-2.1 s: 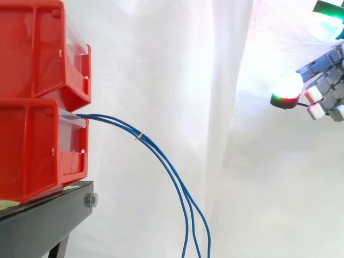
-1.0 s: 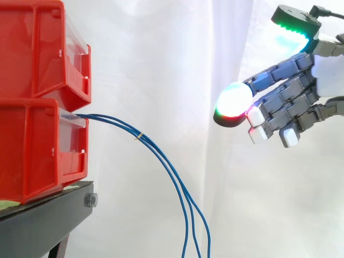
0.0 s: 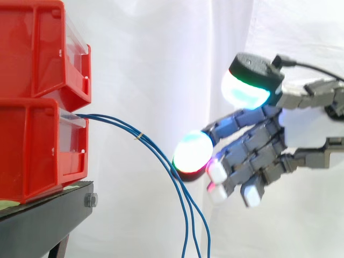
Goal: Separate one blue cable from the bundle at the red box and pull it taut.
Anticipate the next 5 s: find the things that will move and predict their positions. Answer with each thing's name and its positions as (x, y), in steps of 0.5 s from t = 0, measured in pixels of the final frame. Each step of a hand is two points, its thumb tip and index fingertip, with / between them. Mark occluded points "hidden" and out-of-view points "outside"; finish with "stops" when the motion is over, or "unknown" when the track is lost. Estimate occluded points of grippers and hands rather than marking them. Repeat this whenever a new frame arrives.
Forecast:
blue cable: (167, 161) (167, 161) (167, 161) (169, 160) (170, 159) (172, 159) (169, 161) (168, 161) (170, 157) (173, 154) (184, 146)
blue cable: (166, 160) (166, 160) (166, 160) (168, 159) (170, 158) (171, 157) (169, 159) (168, 159) (170, 156) (172, 153) (174, 149)
blue cable with yellow tag: (161, 160) (161, 160) (161, 160) (163, 159) (165, 157) (165, 156) (163, 158) (163, 158) (167, 155) (170, 153) (165, 155)
five-fingered robot hand: (232, 89)/(188, 155) (206, 102)/(164, 166) (184, 113)/(144, 173) (180, 113)/(141, 167) (176, 113)/(139, 162) (172, 112)/(136, 157) (169, 118)/(132, 160) (165, 120)/(132, 159) (165, 123)/(134, 154) (165, 125)/(137, 150) (172, 129)/(147, 144)

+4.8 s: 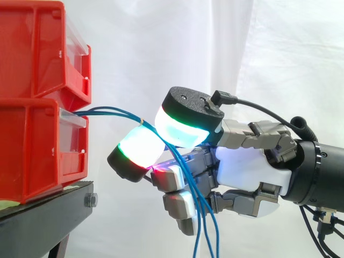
blue cable: (175, 153) (198, 135) (204, 132) (194, 132) (190, 132) (199, 120) (213, 113) (224, 113) (227, 109) stops
blue cable: (175, 152) (174, 144) (180, 147) (184, 142) (186, 141) (201, 125) (216, 117) (225, 118) (231, 114) (228, 115) (226, 116)
blue cable with yellow tag: (170, 152) (158, 160) (157, 163) (157, 164) stops
five-fingered robot hand: (166, 126)/(139, 147) (181, 133)/(157, 138) (180, 97)/(163, 135) (176, 102)/(166, 135) (175, 106)/(167, 135) (179, 90)/(170, 119) (200, 89)/(191, 117) (222, 97)/(213, 125) (225, 92)/(219, 123) (220, 89)/(217, 123) (216, 90)/(216, 123)

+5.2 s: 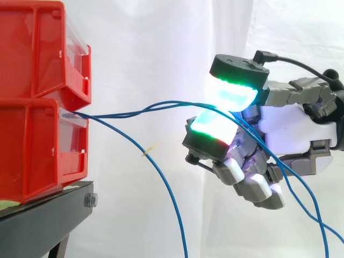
blue cable: (226, 110) (226, 112) (228, 111) (225, 116) (210, 111) (204, 110) stops
blue cable: (226, 116) (227, 118) (163, 159) (170, 160) (145, 164) (135, 167) stops
blue cable with yellow tag: (155, 166) (155, 166) (155, 166) (147, 169) (129, 177) (122, 181) stops
five-fingered robot hand: (216, 94)/(216, 123) (223, 98)/(223, 127) (234, 99)/(235, 126) (255, 103)/(257, 130) (283, 95)/(283, 121) (295, 93)/(295, 120) stops

